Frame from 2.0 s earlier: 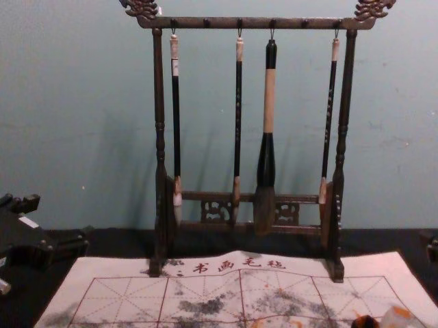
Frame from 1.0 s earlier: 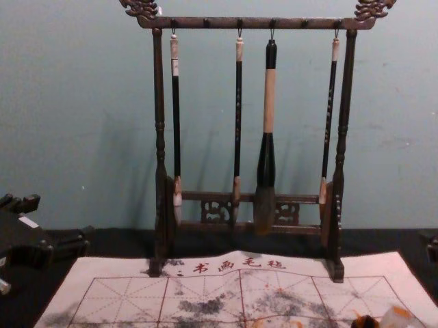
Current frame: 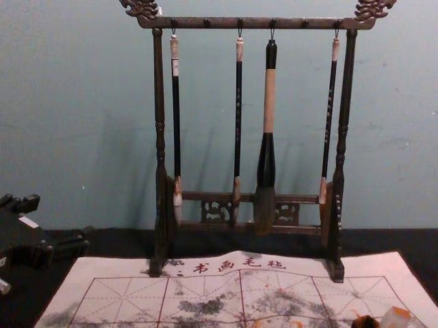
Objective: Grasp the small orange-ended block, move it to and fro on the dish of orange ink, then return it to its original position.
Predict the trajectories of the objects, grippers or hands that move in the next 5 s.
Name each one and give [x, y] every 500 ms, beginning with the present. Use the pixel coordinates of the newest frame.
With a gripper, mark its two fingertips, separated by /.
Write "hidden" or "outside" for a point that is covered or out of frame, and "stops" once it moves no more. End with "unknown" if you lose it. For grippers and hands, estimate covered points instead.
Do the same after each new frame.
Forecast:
robot's right gripper: outside outside [437, 320]/outside outside outside/[428, 292] outside/[420, 289] outside/[414, 290] outside/[413, 292] outside/[412, 293] [396, 326]/[407, 303] [405, 317]/[407, 312]

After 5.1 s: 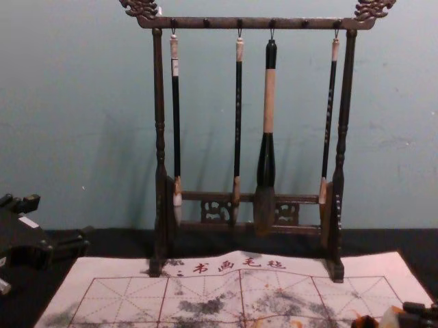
small orange-ended block: [391, 326] [390, 326] [385, 320] [390, 305] [389, 284] [350, 277] [304, 291] [281, 308] [270, 322] [261, 327] [264, 321]
robot's right gripper: [405, 317]/[407, 312] [405, 317]/[407, 312] [403, 308]/[406, 303] [414, 292]/[416, 287] [417, 261]/[420, 255] [372, 259]/[375, 253] [320, 269]/[322, 263] [300, 300]/[301, 293] [288, 326]/[289, 319] [274, 326]/[275, 318] [276, 307]/[278, 300]

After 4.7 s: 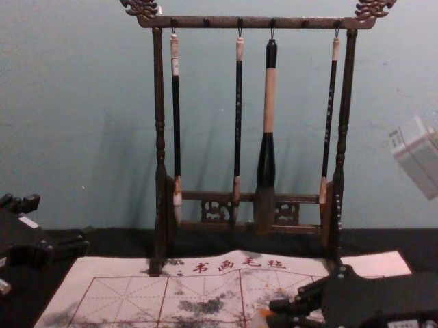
small orange-ended block: [259, 325] [268, 318] [266, 321] [265, 325] [260, 326] [257, 318] [281, 320] [273, 323] [264, 325] [263, 321] [274, 323]
robot's right gripper: [273, 319]/[274, 312] [284, 305]/[286, 298] [302, 316]/[303, 309] outside/[291, 324] [271, 327]/[272, 320] [274, 307]/[276, 300] [297, 311]/[298, 303] [300, 324]/[300, 317] [278, 326]/[279, 318] [275, 313]/[276, 305] [290, 314]/[291, 307]

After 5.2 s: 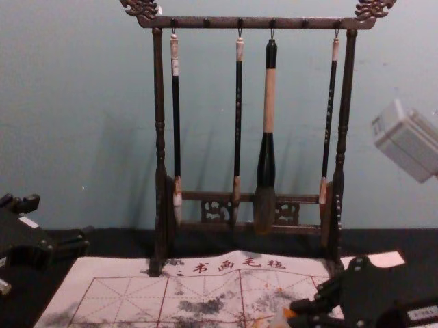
small orange-ended block: [280, 325] [272, 327] [261, 324] [266, 315] [278, 300] [324, 266] [379, 269] [397, 290] [393, 312] [392, 316] [391, 320]
robot's right gripper: [294, 320]/[295, 313] outside/[284, 322] [269, 317]/[270, 309] [284, 311]/[285, 304] [294, 296]/[295, 289] [350, 250]/[352, 244] [420, 246]/[422, 240] [427, 281]/[429, 274] [420, 301]/[422, 295] [421, 303]/[424, 297] [413, 314]/[415, 307]

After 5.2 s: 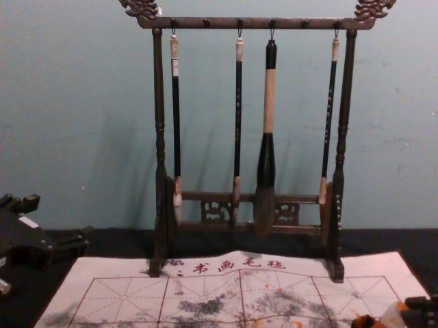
small orange-ended block: [391, 321] [385, 323] [381, 324] stops
robot's right gripper: [408, 315]/[410, 308] [400, 316]/[402, 309] [395, 319]/[397, 313] [394, 319]/[396, 313] [395, 319]/[396, 313] [394, 320]/[396, 312] outside/[395, 301] outside/[400, 290] [381, 238]/[415, 197] outside outside

